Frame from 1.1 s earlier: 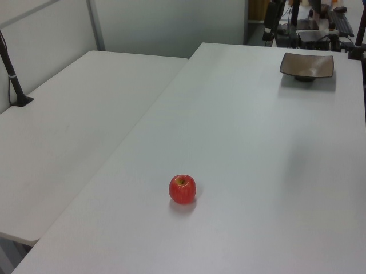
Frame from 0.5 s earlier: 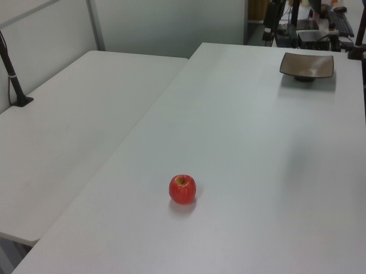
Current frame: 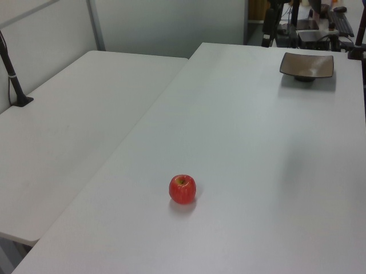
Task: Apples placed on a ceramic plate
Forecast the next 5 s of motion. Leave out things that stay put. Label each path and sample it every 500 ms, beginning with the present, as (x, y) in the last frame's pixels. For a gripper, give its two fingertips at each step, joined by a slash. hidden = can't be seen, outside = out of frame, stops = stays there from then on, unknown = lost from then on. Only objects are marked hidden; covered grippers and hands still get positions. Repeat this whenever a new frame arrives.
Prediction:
red apple: (182, 190) (182, 190) (182, 190) (182, 190) (182, 190) (182, 190) (182, 189) (179, 181) (189, 134) (222, 72) (268, 37)
gripper: (271, 39)/(266, 47) (250, 54)/(242, 64) (217, 95)/(204, 106) (199, 140)/(185, 154) (189, 166)/(177, 182) (187, 177)/(176, 195) (184, 181)/(176, 196) (183, 178)/(175, 192) (189, 132)/(179, 144) (226, 63)/(216, 70) (267, 32)/(265, 37)

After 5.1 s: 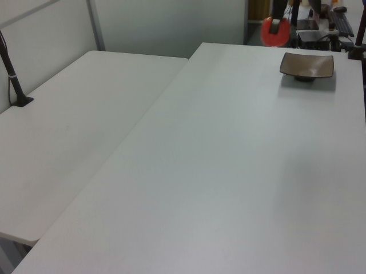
red apple: (276, 32) (297, 19) (304, 27) (306, 47) (306, 61) (304, 65) stops
gripper: (273, 28)/(272, 33) (293, 15)/(297, 20) (302, 23)/(304, 29) (306, 46)/(307, 52) (306, 55)/(307, 63) (302, 60)/(303, 69) (303, 47)/(303, 57) (307, 7)/(302, 12) (299, 2)/(291, 2) (286, 33)/(277, 40) (268, 44)/(264, 53)

